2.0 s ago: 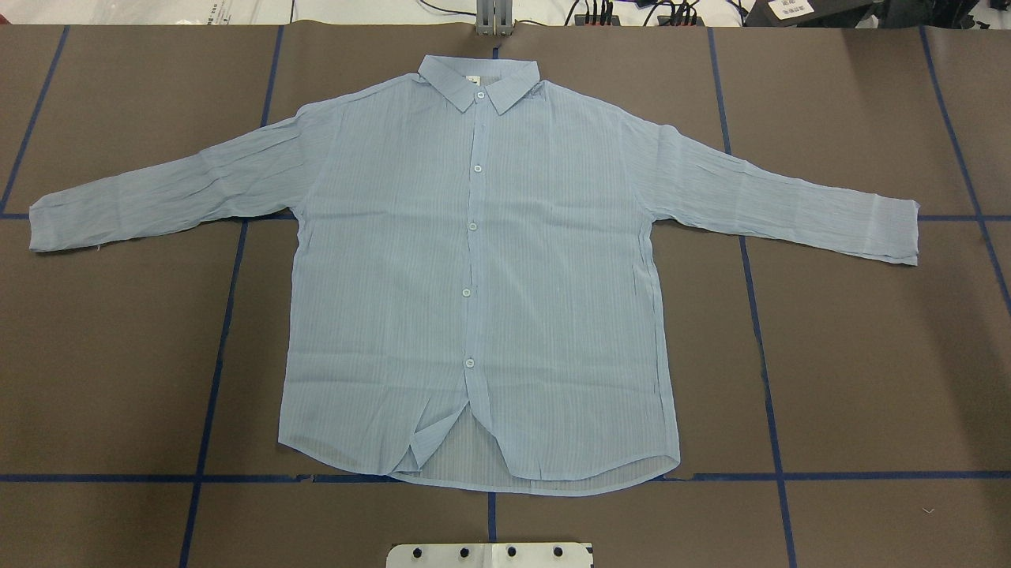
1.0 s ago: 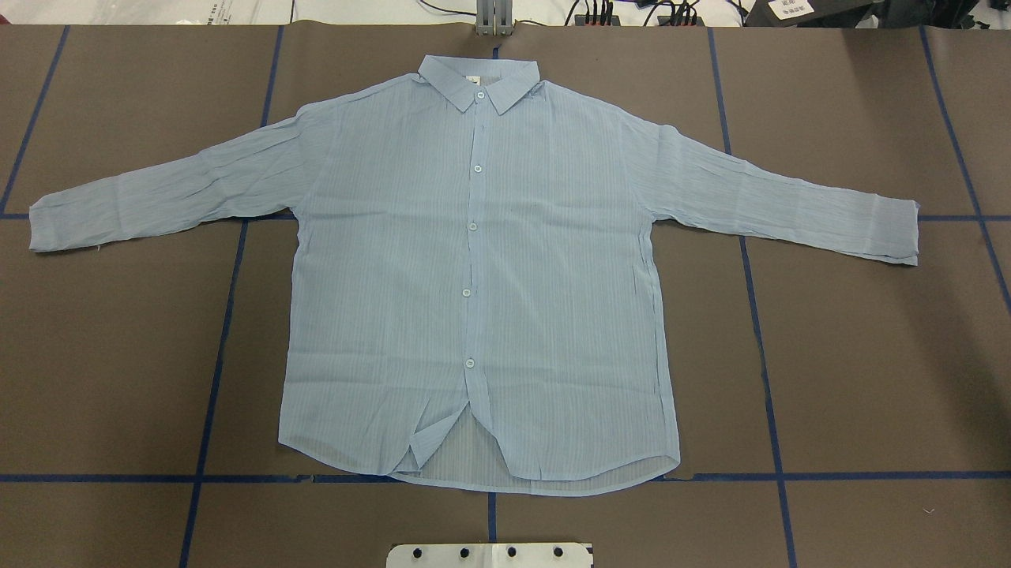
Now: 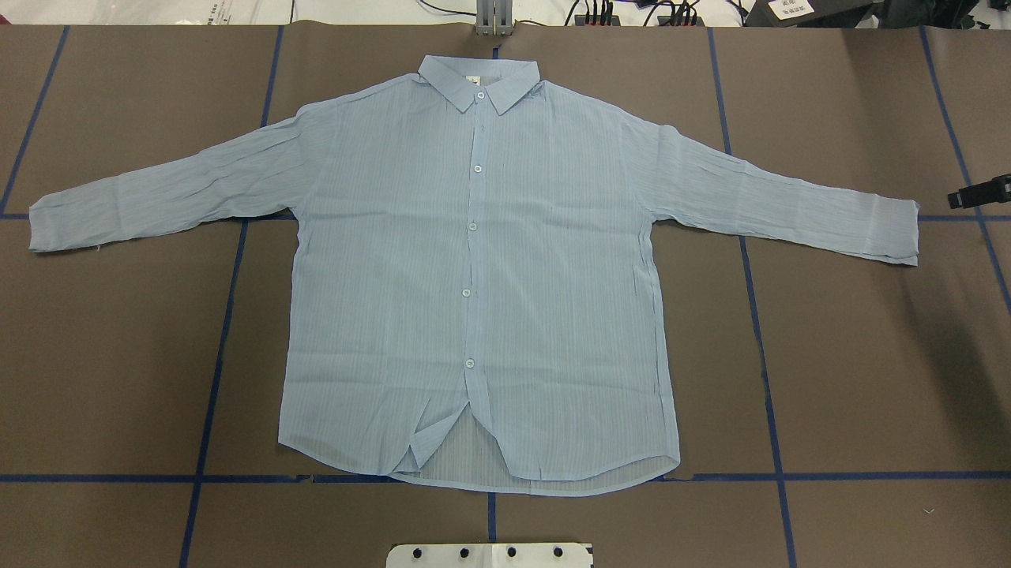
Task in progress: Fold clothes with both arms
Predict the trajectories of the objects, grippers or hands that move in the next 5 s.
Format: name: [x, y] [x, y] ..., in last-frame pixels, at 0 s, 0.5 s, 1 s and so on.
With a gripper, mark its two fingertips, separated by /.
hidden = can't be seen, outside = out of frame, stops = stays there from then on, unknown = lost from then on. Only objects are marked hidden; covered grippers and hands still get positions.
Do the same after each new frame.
light blue button-up shirt: [475, 271] [475, 271] [475, 271] [475, 271] [472, 270] [461, 270] [449, 273] stops
robot's right gripper: [952, 201]/[1007, 188] [890, 221]/[931, 216] [898, 226]/[920, 224] [900, 217]/[901, 217] [868, 158]/[868, 158] [724, 84]/[725, 84] [560, 105]/[561, 105] [454, 167]/[454, 167] [411, 191]/[411, 191] [384, 204]/[384, 204] [364, 206]/[388, 203]

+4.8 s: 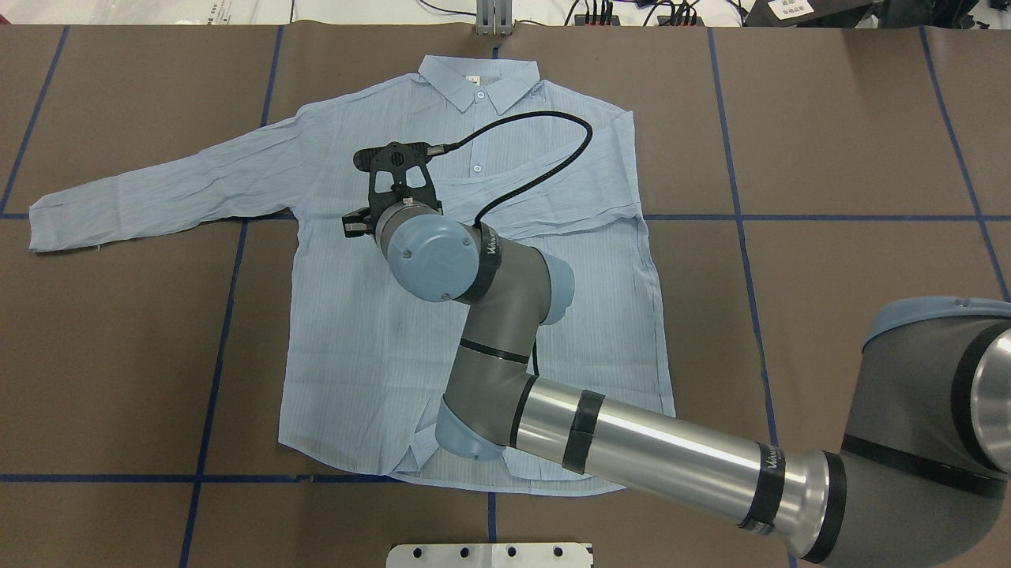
robot's left gripper: outside outside outside outside outside/[3, 219] [11, 234]/[45, 234] [28, 234]/[61, 235] [34, 236]/[59, 237] [38, 239]/[54, 240] [31, 244]/[50, 245] [29, 247]/[45, 248]
robot's right gripper: [376, 208]/[386, 206] [364, 196]/[414, 190] [507, 129]/[567, 127] [702, 107]/[761, 99] [768, 121]/[826, 113] [777, 125]/[834, 116] [777, 123]/[834, 115] [777, 124]/[835, 116] [778, 125]/[835, 117] stops

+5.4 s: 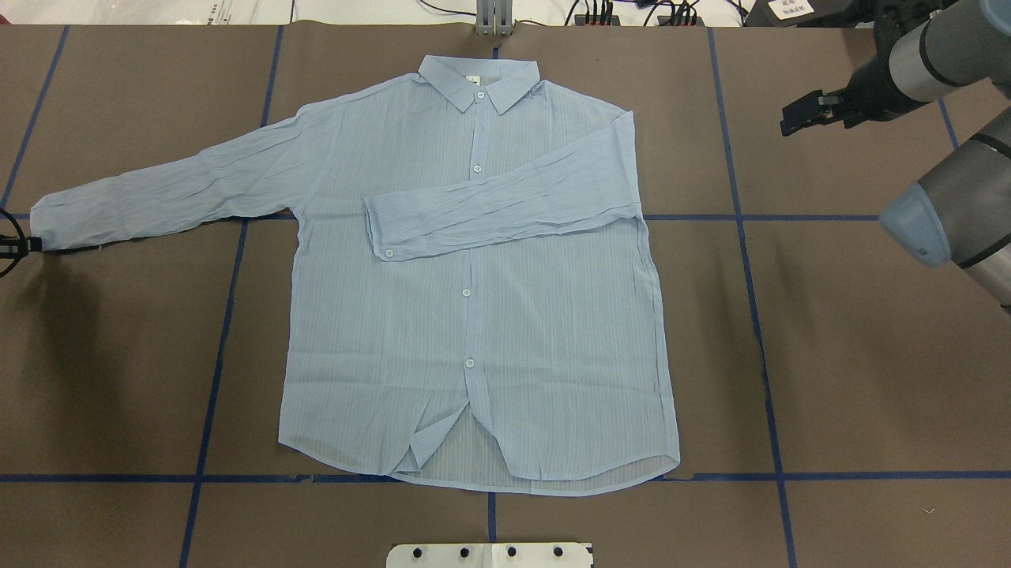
light blue button-up shirt: [444, 278] [447, 278] [458, 278] [472, 280] [476, 281] stops
robot's left gripper: [39, 244]/[39, 244] [75, 204]/[75, 204] [188, 146]/[188, 146] [404, 149]/[404, 148] [503, 180]/[503, 180] [546, 217]/[547, 216] [558, 229]/[574, 224] [509, 248]/[563, 247] [419, 264]/[475, 269] [286, 318]/[341, 324] [245, 374]/[302, 380]
robot's right gripper: [783, 130]/[841, 123] [783, 130]/[841, 123] [783, 131]/[840, 124] [783, 131]/[840, 124] [784, 132]/[842, 125] [786, 134]/[843, 127] [785, 134]/[843, 127] [753, 145]/[810, 140] [670, 236]/[729, 238] [647, 340]/[708, 345] [651, 353]/[712, 358]

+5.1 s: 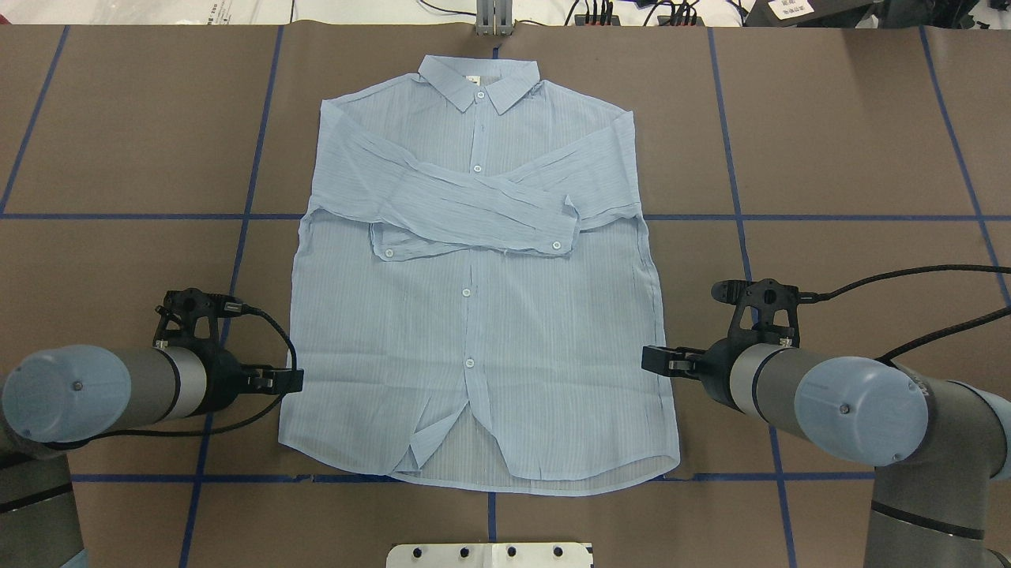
robot's left gripper: [249, 389]/[306, 394] [262, 423]/[314, 425] [284, 429]/[302, 430] [286, 430]/[301, 431] [288, 435]/[300, 436] [300, 427]/[300, 428] [306, 422]/[307, 422] [311, 421]/[312, 421] stops
robot's right gripper: [651, 354]/[712, 358] [651, 355]/[712, 360] [650, 356]/[711, 360] [650, 358]/[711, 362] [648, 362]/[709, 366] [654, 363]/[714, 367] [649, 399]/[703, 403] [649, 426]/[689, 427] [650, 443]/[686, 444] [652, 455]/[676, 456] [670, 458]/[670, 458]

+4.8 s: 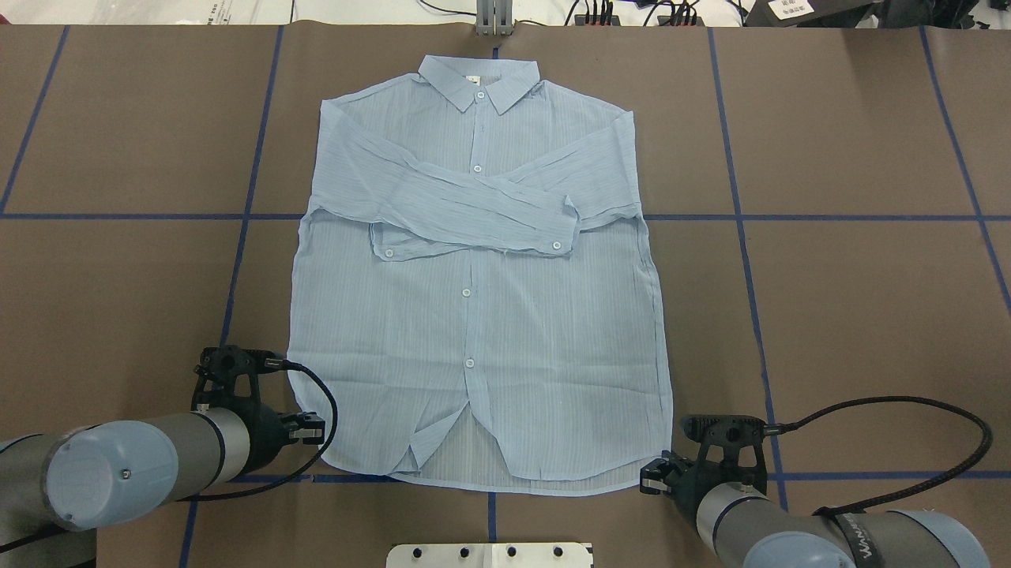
light blue button-up shirt: [479, 284] [489, 309] [497, 335] [495, 342] [485, 287] [486, 281] stops
robot's left gripper: [314, 418]/[314, 418] [314, 434]/[314, 434] [255, 504]/[255, 504] [272, 382]/[273, 382] [261, 241]/[262, 241] [305, 182]/[306, 182] [314, 181]/[314, 181] [314, 195]/[314, 195] [312, 204]/[326, 206] [272, 227]/[329, 235] [293, 334]/[352, 337]
robot's right gripper: [666, 457]/[666, 457] [692, 459]/[692, 459] [752, 489]/[752, 489] [734, 395]/[735, 395] [704, 265]/[704, 265] [653, 189]/[653, 189] [655, 196]/[655, 196] [650, 217]/[650, 217] [640, 220]/[654, 221] [638, 203]/[694, 204] [642, 203]/[703, 202]

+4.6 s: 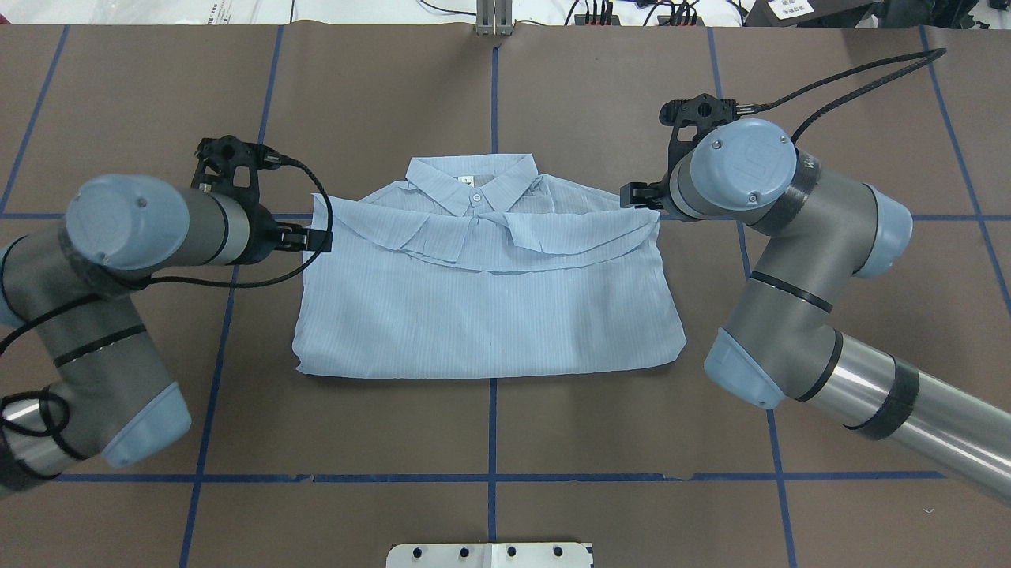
light blue button-up shirt: [488, 278] [488, 278] [488, 278] [488, 278] [484, 276] [444, 271] [396, 249] [368, 226] stops
robot's left gripper: [270, 236]/[328, 244] [296, 342]/[355, 345] [295, 360]/[353, 361] [307, 361]/[349, 362] [316, 355]/[317, 355] [237, 274]/[238, 274] [222, 146]/[223, 146] [262, 79]/[264, 80] [240, 84]/[281, 98] [228, 89]/[281, 105] [230, 91]/[283, 105]
robot's right gripper: [639, 203]/[697, 203] [642, 203]/[703, 201] [641, 203]/[702, 202] [642, 203]/[703, 203] [642, 203]/[703, 202] [640, 205]/[701, 205] [633, 205]/[694, 204] [623, 203]/[685, 203] [551, 197]/[610, 212] [492, 194]/[542, 218] [477, 195]/[518, 217]

